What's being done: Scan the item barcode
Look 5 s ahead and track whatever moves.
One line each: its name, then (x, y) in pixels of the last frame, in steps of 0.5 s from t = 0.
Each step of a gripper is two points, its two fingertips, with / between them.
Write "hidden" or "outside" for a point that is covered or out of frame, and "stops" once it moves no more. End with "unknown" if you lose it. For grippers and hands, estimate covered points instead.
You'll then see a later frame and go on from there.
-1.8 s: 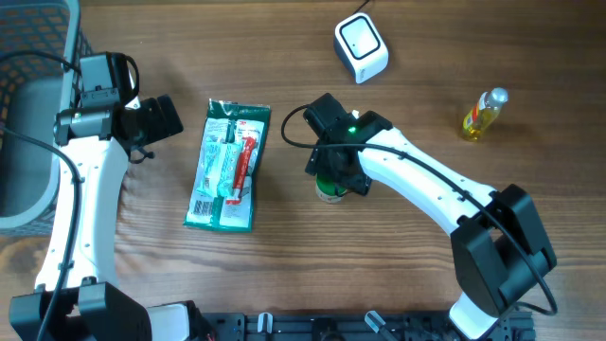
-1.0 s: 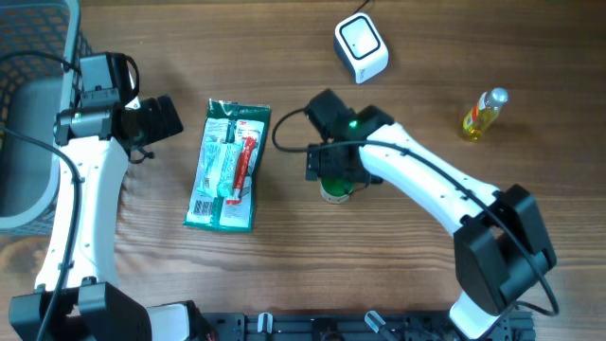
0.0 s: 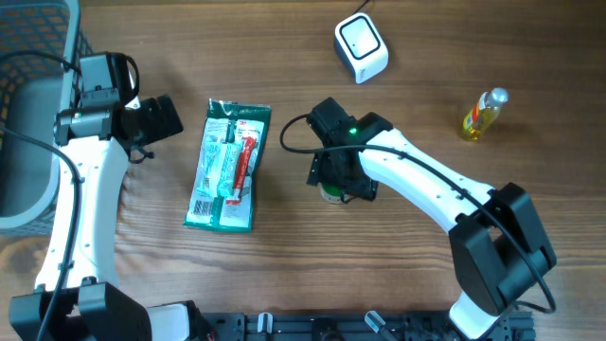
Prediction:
small jar with green lid: (336, 184) (341, 180) (346, 176) stops
robot's right gripper: (320, 181)/(357, 191) (333, 183)/(361, 178) (335, 180)/(380, 175) (324, 164)/(369, 166) (326, 166)/(370, 169) (326, 165)/(371, 169) (321, 158)/(365, 162) (327, 163)/(368, 166) (335, 167)/(364, 165) (328, 168)/(372, 163) (329, 173)/(370, 167)

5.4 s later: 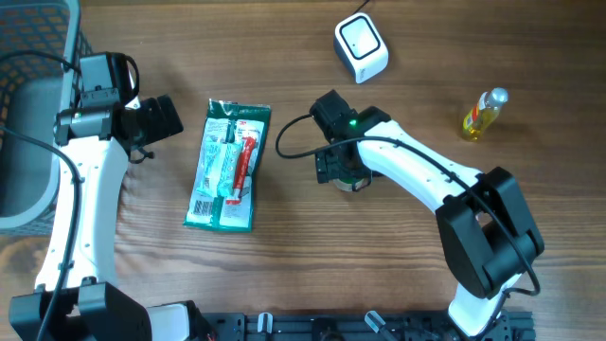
small jar with green lid: (349, 173) (349, 173) (349, 173) (351, 174) (347, 191) (340, 204) (337, 208) (337, 208) (336, 208) (339, 194) (346, 171)
robot's right gripper: (329, 173)/(369, 168) (332, 177)/(369, 173) (331, 176)/(367, 172) (338, 178)/(367, 175) (326, 188)/(354, 196) (319, 201)/(345, 222) (315, 200)/(341, 223) (315, 200)/(341, 223) (315, 200)/(341, 223) (314, 200)/(339, 223) (323, 174)/(349, 191)

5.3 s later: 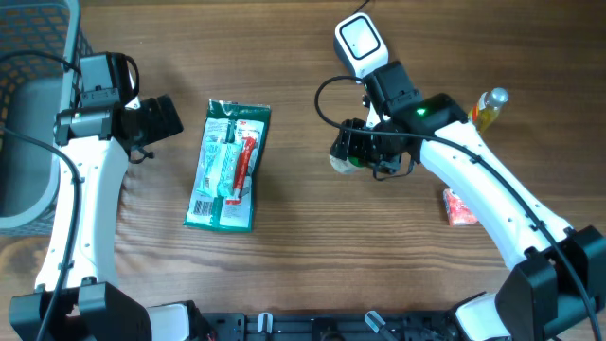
small jar with green lid: (349, 157) (373, 39) hidden hidden hidden (358, 12) hidden (411, 166) (414, 173) stops
robot's right gripper: (334, 151)/(363, 160) (362, 25)/(397, 26) (360, 6)/(389, 9) (351, 2)/(379, 4) (346, 9)/(374, 10) (366, 6)/(400, 1) (395, 136)/(429, 139) (393, 168)/(423, 172) (398, 175)/(429, 178) (396, 112)/(427, 117) (372, 164)/(380, 166)

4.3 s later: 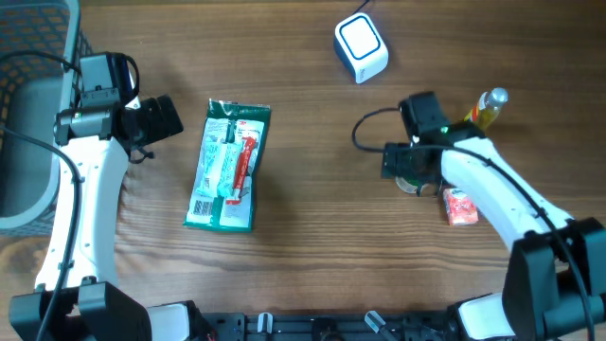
small jar with green lid: (414, 174) (416, 173) (421, 174) (431, 175) stops
robot's left gripper: (124, 137)/(171, 118) (124, 137)/(171, 118) (124, 137)/(171, 118) (124, 137)/(171, 118) (124, 137)/(171, 118) (124, 137)/(171, 118) (124, 137)/(171, 118) (124, 137)/(171, 118) (117, 124)/(164, 105) (130, 111)/(175, 93) (141, 125)/(186, 116)
robot's right gripper: (392, 164)/(437, 169) (376, 138)/(385, 140) (390, 179)/(400, 180) (402, 183)/(413, 184) (364, 178)/(379, 181) (283, 179)/(323, 176) (282, 180)/(323, 176) (286, 174)/(328, 173) (318, 143)/(358, 151) (313, 131)/(352, 138) (313, 131)/(352, 138)

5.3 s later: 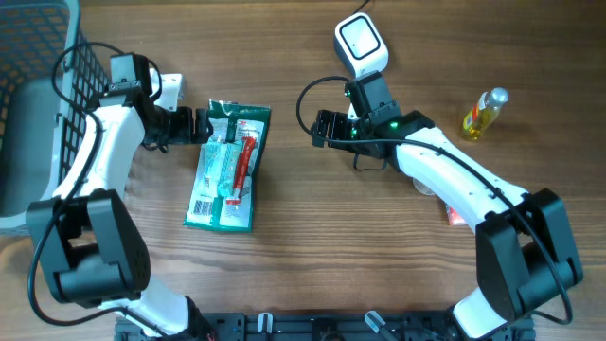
green 3M gloves packet: (227, 166) (227, 166) (227, 166) (227, 166) (227, 166) (227, 166) (227, 166) (235, 165) stops
robot's left gripper: (171, 132)/(211, 131) (207, 139)/(246, 146) (209, 149)/(252, 153) (206, 162)/(249, 164) (201, 160)/(244, 163) (202, 169)/(244, 170) (206, 171)/(243, 172) (231, 170)/(233, 170) (235, 174)/(238, 174) (226, 167)/(228, 167) (209, 173)/(249, 169)
robot's right gripper: (313, 131)/(352, 138) (313, 131)/(352, 138) (313, 131)/(352, 138) (313, 131)/(352, 138) (313, 131)/(352, 138) (313, 131)/(352, 138) (313, 131)/(352, 138) (313, 131)/(352, 138) (313, 131)/(352, 143) (315, 139)/(353, 153) (317, 145)/(356, 159)

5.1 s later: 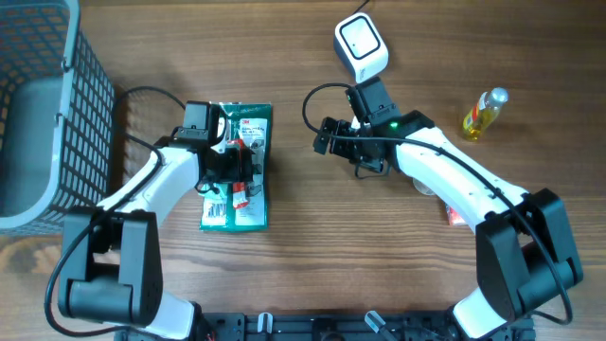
red stick sachet: (239, 173) (239, 173) (239, 173) (239, 173) (239, 173) (239, 173) (239, 173) (239, 173) (242, 174) (261, 176) (271, 177)
robot's left gripper: (209, 174)/(250, 169) (191, 127)/(236, 121) (137, 144)/(176, 120) (132, 153)/(170, 127) stops
robot's right gripper: (316, 143)/(355, 156) (315, 146)/(353, 160) (317, 151)/(356, 165) (274, 167)/(303, 166) (228, 178)/(249, 170) (235, 185)/(250, 180) (236, 187)/(248, 184) (239, 191)/(244, 190) (244, 191)/(245, 190) (278, 190)/(279, 190) (284, 196)/(284, 196)

